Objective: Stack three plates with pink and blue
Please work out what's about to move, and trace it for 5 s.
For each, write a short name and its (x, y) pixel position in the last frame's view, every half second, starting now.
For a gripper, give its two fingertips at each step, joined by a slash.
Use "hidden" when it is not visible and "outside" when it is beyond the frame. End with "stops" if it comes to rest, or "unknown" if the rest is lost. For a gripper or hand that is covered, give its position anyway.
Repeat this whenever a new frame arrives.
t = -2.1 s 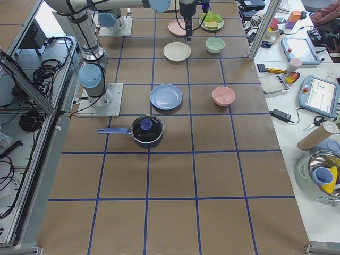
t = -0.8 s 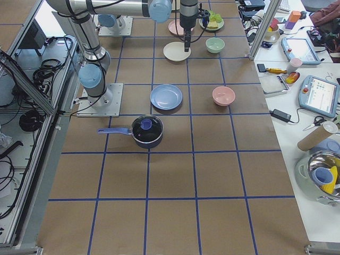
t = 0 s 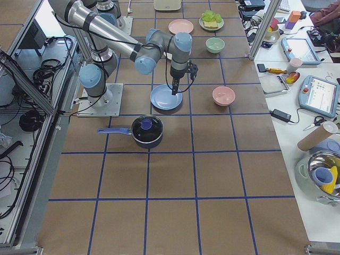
blue plate: (166, 97) (166, 97) (166, 97) (166, 97) (166, 97) (167, 97) (170, 96) (172, 94) (176, 90) (178, 86) (179, 80)
pink plate: (181, 27) (181, 27) (181, 27) (182, 26) (184, 25) (184, 28) (183, 35) (181, 43) (180, 46) hidden hidden
left gripper: (174, 95)/(174, 92) (168, 107)/(168, 104) (166, 112)/(166, 109) (164, 112)/(165, 110) (163, 112)/(164, 110) (164, 111)/(165, 109) (167, 109)/(167, 108) (170, 108)/(170, 106) (174, 102)/(174, 100) (177, 97)/(177, 96) (178, 90)/(178, 88)
right gripper: outside (179, 23)/(179, 21) (178, 33)/(178, 31) (179, 34)/(179, 32) (181, 32)/(181, 30) (181, 35)/(181, 33) (180, 43)/(180, 41) (179, 51)/(179, 49) (177, 54)/(177, 52) (177, 48)/(177, 46) (178, 36)/(178, 34)

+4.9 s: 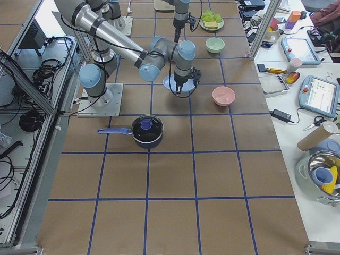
blue plate: (179, 83) (179, 67) (180, 59) (181, 51) (181, 46) (182, 46) (182, 46) (181, 47) (179, 48) stops
left gripper: (178, 94)/(178, 92) (176, 77)/(177, 75) (175, 68)/(175, 66) (174, 60)/(174, 58) (174, 55)/(173, 53) (174, 54)/(174, 53) (175, 54)/(174, 53) (180, 54)/(180, 52) (186, 54)/(186, 52) (192, 54)/(193, 52) (190, 49)/(191, 47)
right gripper: (176, 43)/(176, 40) (184, 14)/(184, 11) outside outside outside outside outside outside outside outside outside

